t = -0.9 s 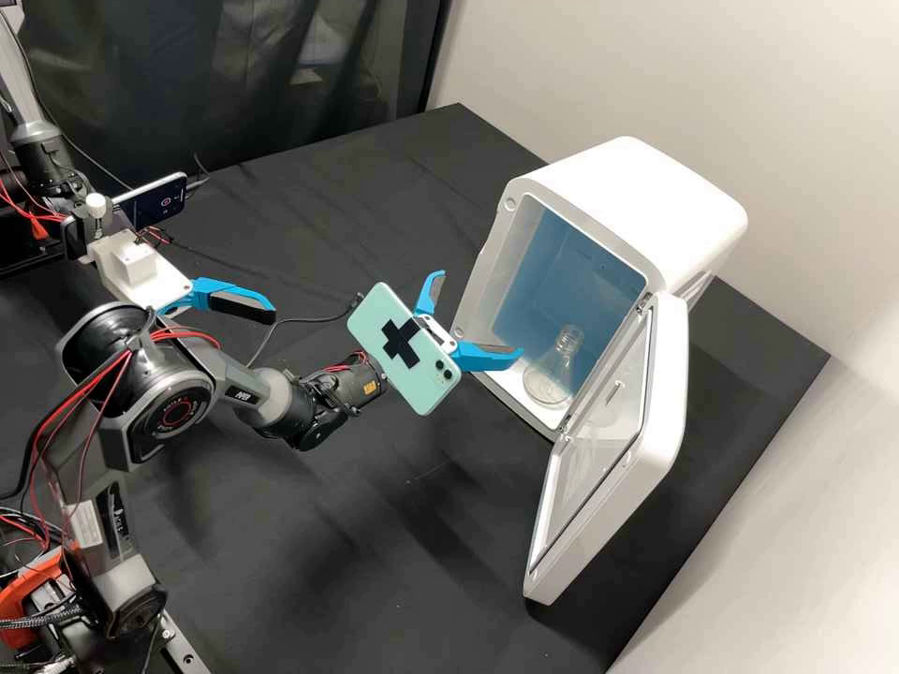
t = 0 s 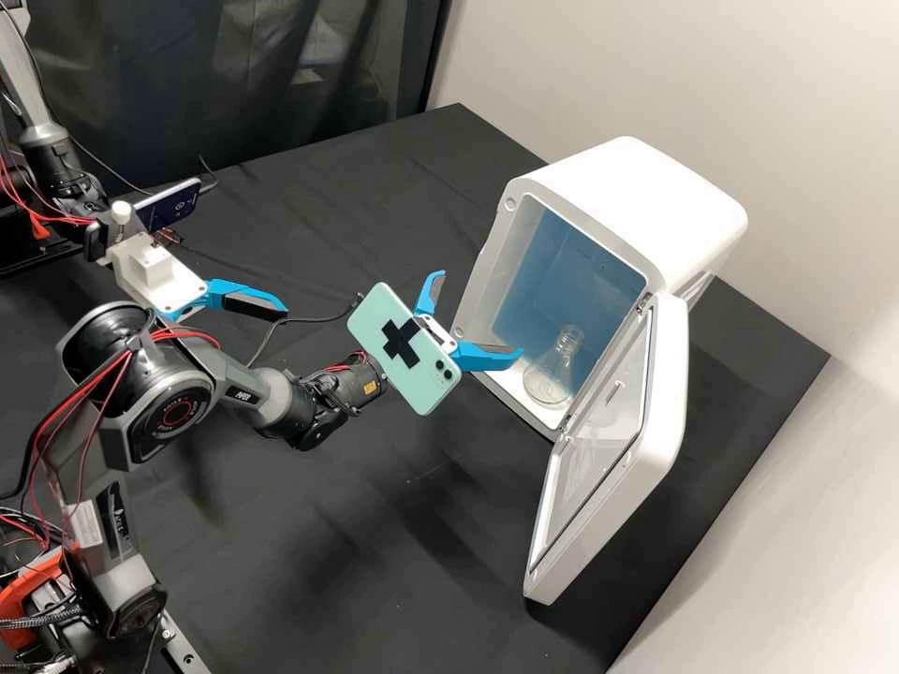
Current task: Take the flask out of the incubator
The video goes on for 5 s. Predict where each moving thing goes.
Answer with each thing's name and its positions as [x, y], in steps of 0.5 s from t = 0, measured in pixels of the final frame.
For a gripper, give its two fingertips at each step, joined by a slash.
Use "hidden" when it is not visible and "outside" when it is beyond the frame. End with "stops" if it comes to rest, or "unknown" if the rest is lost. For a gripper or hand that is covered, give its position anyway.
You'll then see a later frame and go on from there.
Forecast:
left gripper: [288, 315]/[198, 362] [302, 302]/[219, 359] [311, 294]/[233, 356] [314, 289]/[241, 353] [319, 285]/[243, 347] [320, 284]/[244, 345] stops
right gripper: [445, 271]/[524, 351] [445, 271]/[524, 351] [445, 271]/[524, 351] [447, 272]/[525, 352] [474, 305]/[542, 386] [491, 307]/[557, 388] [492, 312]/[558, 382] [501, 323]/[565, 392] [506, 319]/[568, 387] [510, 320]/[571, 387] [517, 322]/[578, 387]

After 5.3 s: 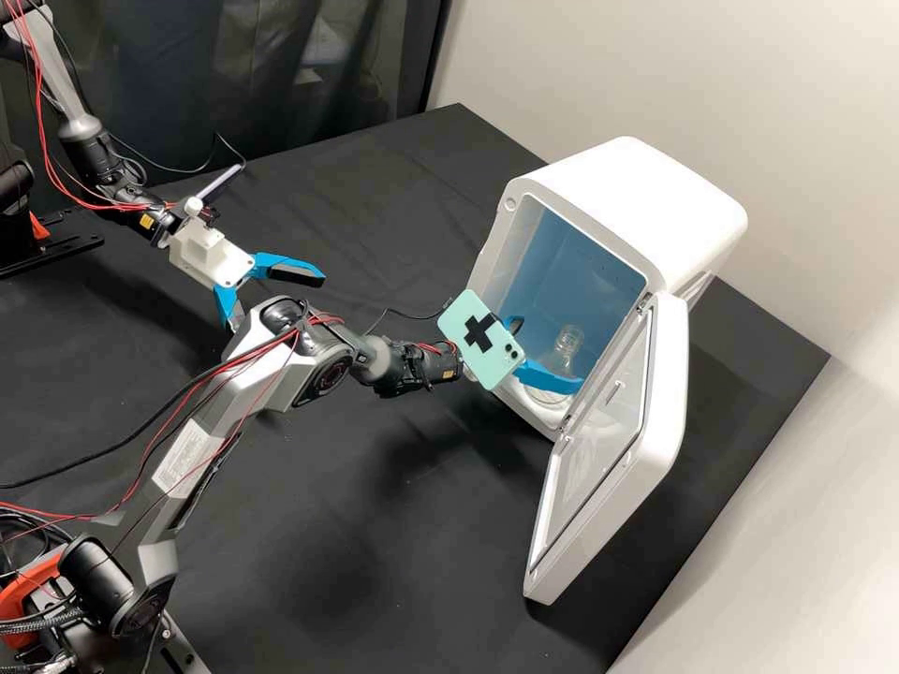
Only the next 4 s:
clear glass conical flask: [553, 368] [553, 368] [553, 368] [554, 368] [555, 370] [556, 371] [558, 372] [551, 373] [519, 340]
right gripper: [523, 319]/[584, 382] [532, 319]/[590, 382] [534, 321]/[589, 384] [536, 325]/[588, 386] [541, 335]/[587, 387] [546, 344]/[587, 388] [551, 352]/[586, 389] [547, 352]/[577, 391] [516, 316]/[548, 355]

